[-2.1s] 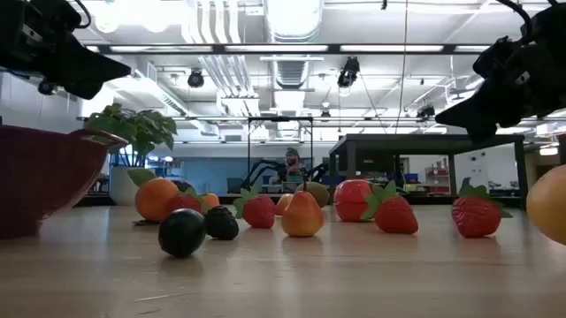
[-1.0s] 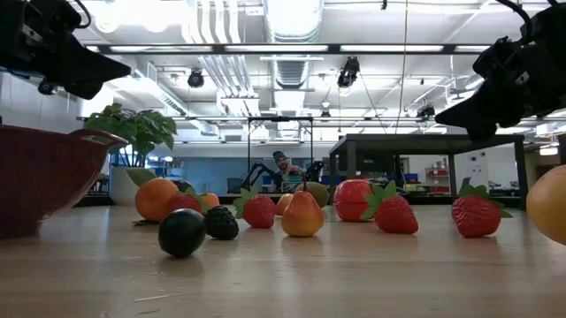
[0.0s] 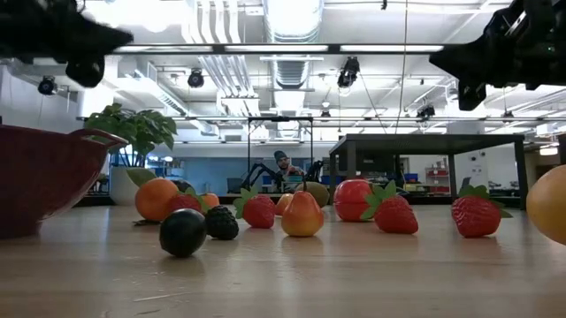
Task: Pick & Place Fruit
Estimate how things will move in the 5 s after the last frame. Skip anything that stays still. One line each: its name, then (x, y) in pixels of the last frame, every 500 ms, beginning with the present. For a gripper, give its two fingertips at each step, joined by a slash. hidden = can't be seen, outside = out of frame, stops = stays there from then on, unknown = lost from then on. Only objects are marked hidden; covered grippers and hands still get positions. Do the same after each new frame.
dark red colander: (31, 179) (31, 179) (31, 179) (31, 179) (31, 179) (31, 179) (31, 179) (32, 180) (33, 180) (46, 143) (116, 127)
robot's left gripper: (137, 43)/(136, 42) (139, 53)/(138, 52) (104, 66)/(93, 46) (57, 107)/(51, 94) (36, 127)/(29, 115) (35, 146)/(27, 137) (50, 142)/(43, 135) (45, 159)/(38, 153) (37, 175)/(33, 173) (52, 151)/(52, 150) (149, 106)/(149, 106)
robot's right gripper: (429, 59)/(429, 59) (421, 58)/(421, 59) (405, 72)/(405, 73) (402, 82)/(402, 83) (402, 81)/(402, 81) (402, 81)/(402, 81) (402, 81)/(402, 81) (402, 81)/(402, 81) (402, 81)/(402, 81) (404, 80)/(404, 80) (386, 57)/(386, 58)

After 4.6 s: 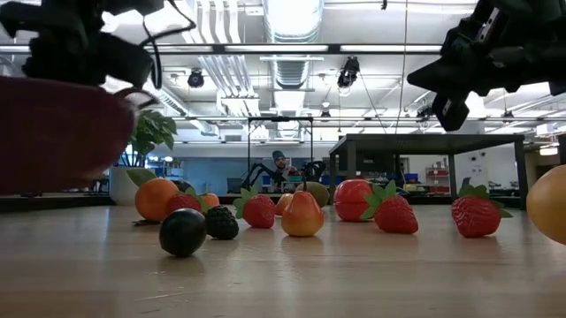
dark red colander: (49, 134) (132, 125) (216, 116) (265, 100) (284, 92) (289, 91) (299, 93) (315, 89) (330, 81) (343, 90) (355, 98)
robot's left gripper: (68, 141)/(67, 141) (162, 102)/(162, 102) (213, 97)/(213, 97) (248, 79)/(248, 80) (262, 78)/(262, 78) (268, 76)/(268, 76) (268, 77)/(269, 78) (243, 56)/(252, 62) (231, 53)/(241, 57) (236, 47)/(247, 45) (246, 39)/(256, 35)
robot's right gripper: (407, 80)/(407, 80) (375, 54)/(375, 54) (346, 54)/(346, 63) (341, 40)/(342, 65) (338, 47)/(339, 65) (336, 50)/(336, 55) (336, 52)/(336, 52) (346, 44)/(347, 44) (353, 32)/(353, 32) (375, 55)/(375, 55) (389, 78)/(389, 78)

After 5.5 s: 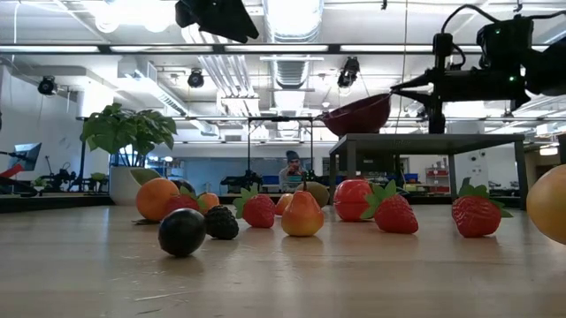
dark red colander: (356, 117) (357, 118) (359, 118) (364, 117) (369, 116) (371, 115) (372, 114) stops
robot's left gripper: (246, 40)/(256, 35) (246, 40)/(256, 35) (245, 40)/(256, 35) (245, 40)/(256, 35) (245, 40)/(256, 35) (245, 40)/(256, 35) (245, 41)/(255, 36) (245, 41)/(255, 36) (243, 44)/(253, 40) (239, 48)/(249, 45) (238, 49)/(248, 46)
robot's right gripper: (389, 92)/(389, 92) (390, 96)/(390, 96) (389, 99)/(390, 101) (391, 88)/(392, 98) (394, 83)/(394, 92) (398, 86)/(399, 99) (399, 87)/(401, 99) (414, 96)/(424, 111) (413, 69)/(421, 83) (427, 49)/(427, 54) (412, 62)/(412, 62)

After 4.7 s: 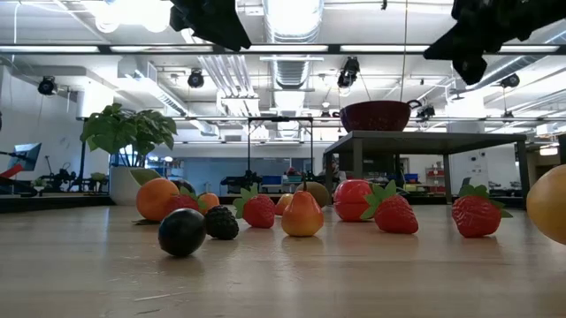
robot's left gripper: (239, 48)/(249, 45) (238, 49)/(248, 46) (237, 50)/(247, 48) (236, 52)/(246, 49) (236, 52)/(246, 50) (235, 53)/(244, 51) (234, 54)/(243, 53) (231, 63)/(238, 62) (239, 64)/(241, 51) (233, 67)/(233, 52) (233, 66)/(232, 50)
robot's right gripper: (422, 56)/(422, 56) (402, 79)/(402, 79) (367, 118)/(367, 118) (363, 134)/(363, 134) (366, 142)/(366, 142) (360, 118)/(360, 118) (410, 84)/(410, 84) (476, 54)/(476, 54) (536, 56)/(536, 56) (511, 54)/(509, 58) (489, 105)/(478, 121)

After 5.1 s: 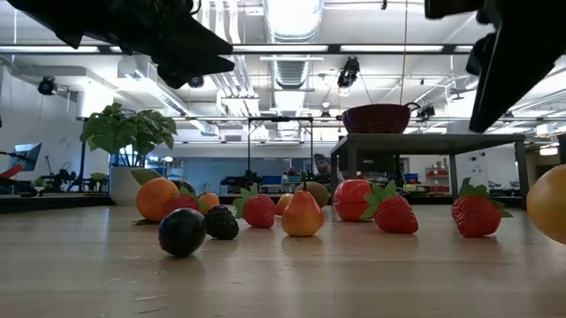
red toy strawberry: (478, 213) (478, 213) (478, 214) (473, 213) (469, 213) (458, 181) (419, 104) (386, 66) (377, 75) hidden hidden
robot's right gripper: (486, 121)/(476, 135) (479, 171)/(465, 173) (482, 217)/(469, 215) (477, 236)/(468, 231) (473, 234)/(467, 230) (467, 201)/(460, 202) (416, 106)/(413, 114) (375, 67)/(378, 73) (369, 83)/(374, 87) (369, 116)/(375, 118) (370, 118)/(378, 121)

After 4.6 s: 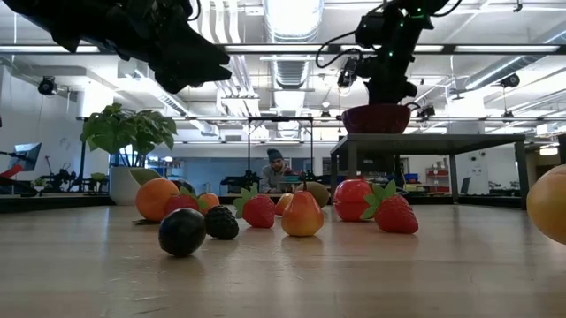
robot's right gripper: (370, 118)/(377, 120) (370, 118)/(378, 121) (372, 84)/(379, 88) (380, 40)/(382, 47) (396, 30)/(395, 43) (415, 73)/(412, 83) (408, 122)/(402, 128) (403, 162)/(400, 169) (389, 198)/(391, 202) (383, 212)/(387, 215) (387, 228)/(392, 226)

